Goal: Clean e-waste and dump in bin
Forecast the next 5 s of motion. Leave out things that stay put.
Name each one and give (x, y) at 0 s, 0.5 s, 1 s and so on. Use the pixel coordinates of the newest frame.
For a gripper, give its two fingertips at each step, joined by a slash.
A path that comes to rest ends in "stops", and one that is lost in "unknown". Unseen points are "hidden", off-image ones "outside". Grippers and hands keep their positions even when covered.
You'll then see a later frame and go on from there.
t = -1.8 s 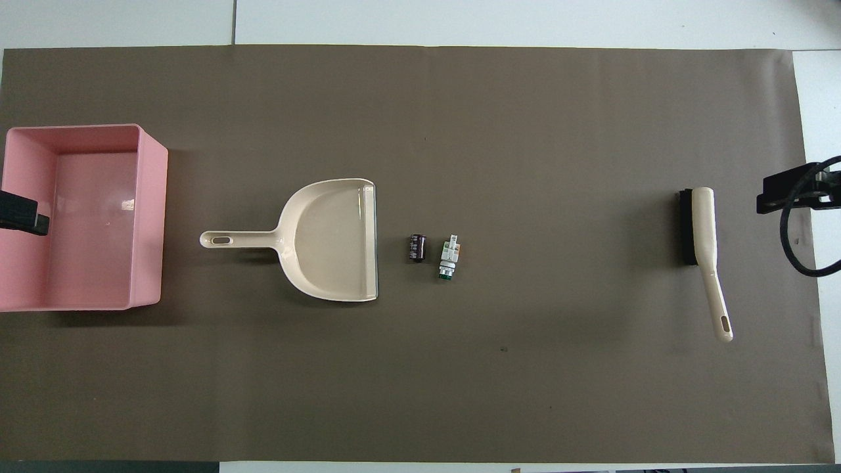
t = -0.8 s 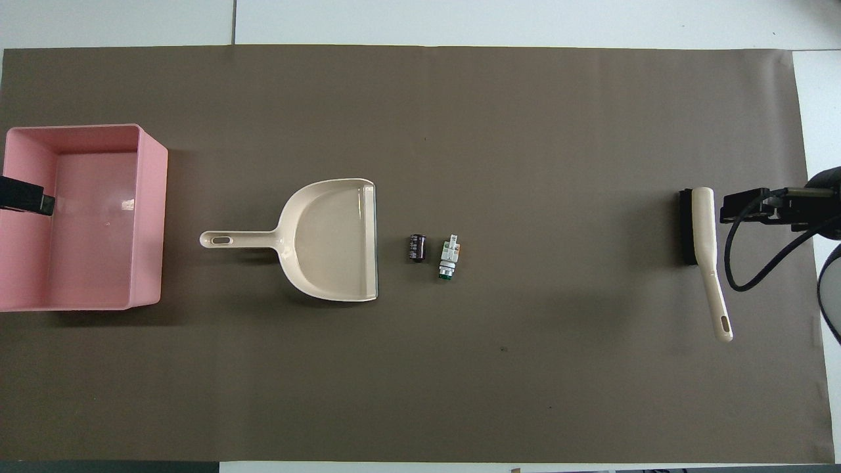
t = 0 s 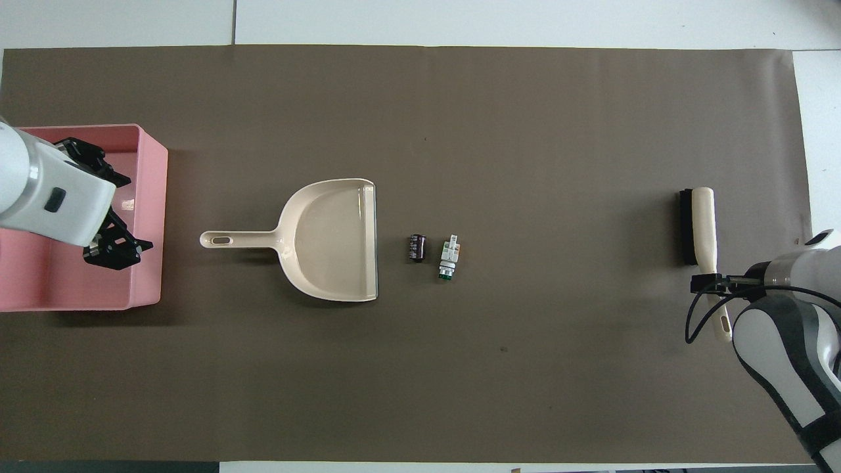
beige dustpan: (300, 240) (300, 240) (300, 240) (300, 240) (301, 235) (295, 223) (309, 243) (323, 255) (328, 261) (321, 257) (309, 249)
beige hand brush with black bristles: (706, 259) (706, 259) (709, 259) (700, 254) (637, 252) (535, 275) (503, 289) (457, 299) (403, 307) (393, 303) (510, 274)
black capacitor: (417, 247) (417, 247) (417, 247) (417, 247) (417, 247) (417, 247) (417, 247) (405, 242) (381, 233) (357, 218) (343, 210)
white push-button switch with green cap: (449, 258) (449, 258) (449, 258) (449, 258) (449, 258) (449, 258) (449, 258) (424, 263) (376, 273) (332, 275) (319, 267)
robot's left gripper: (138, 242)/(117, 183) (226, 266)/(219, 215) (251, 263)/(245, 217) (257, 261)/(251, 221) (260, 254)/(255, 227) (249, 237)/(246, 219) (269, 253)/(268, 235) (283, 258)/(285, 240) (283, 261)/(285, 244) (280, 260)/(281, 243) (269, 254)/(270, 236)
robot's right gripper: (746, 291)/(696, 285) (743, 292)/(694, 286) (730, 289)/(701, 286) (719, 288)/(706, 286) (661, 271)/(646, 272) (543, 307)/(528, 308) (512, 317)/(498, 318) (486, 320)/(472, 322) (397, 345)/(383, 347) (391, 349)/(376, 351) (527, 310)/(511, 311)

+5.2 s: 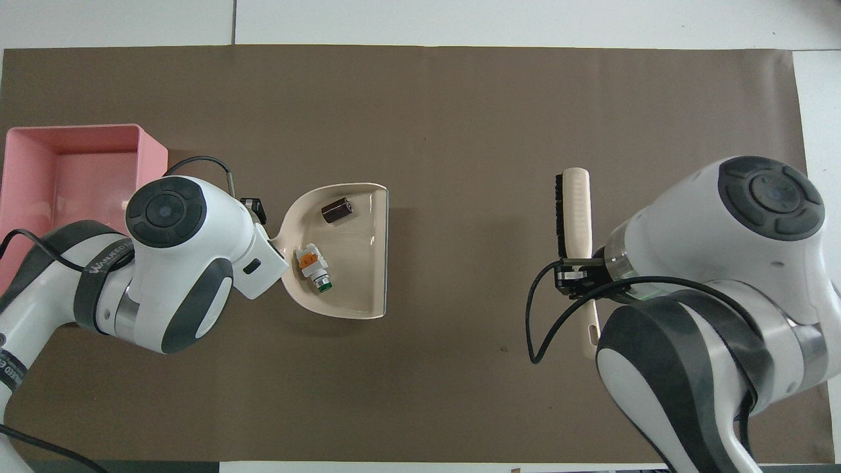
beige dustpan: (304, 250) (223, 234) (105, 210) (38, 187) (3, 212) (0, 223) (0, 217) (0, 213) (0, 213) (63, 218) (229, 243)
beige hand brush with black bristles: (578, 258) (672, 248) (699, 257) (699, 265) stops
black capacitor: (336, 210) (263, 208) (133, 165) (54, 173) hidden hidden hidden (133, 179) (137, 180) hidden hidden
white push-button switch with green cap: (314, 268) (234, 252) (123, 232) (57, 212) hidden hidden hidden (89, 230) (111, 211) hidden hidden
robot's left gripper: (259, 254)/(260, 236) (181, 240)/(182, 221) (57, 221)/(57, 200) outside outside outside outside outside outside outside (182, 240)/(186, 221)
robot's right gripper: (593, 291)/(576, 290) (692, 275)/(677, 276) (717, 284)/(703, 285) (716, 291)/(701, 291) (734, 288)/(689, 290) (777, 229)/(720, 233) outside/(779, 213) outside/(782, 211) outside/(784, 212) outside/(784, 211) outside/(782, 199)

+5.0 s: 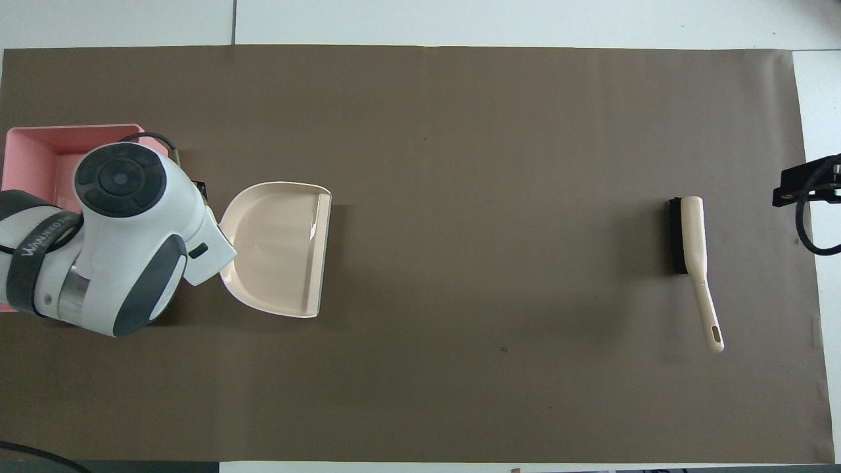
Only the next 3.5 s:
beige dustpan: (244, 246) (307, 262) (314, 263) (322, 267) stops
robot's left gripper: (194, 243)/(197, 224) (265, 260)/(268, 242) (274, 263)/(276, 246) (285, 268)/(287, 250) (273, 288)/(265, 239) (231, 276)/(181, 256) (134, 210)/(71, 211) (68, 190)/outside

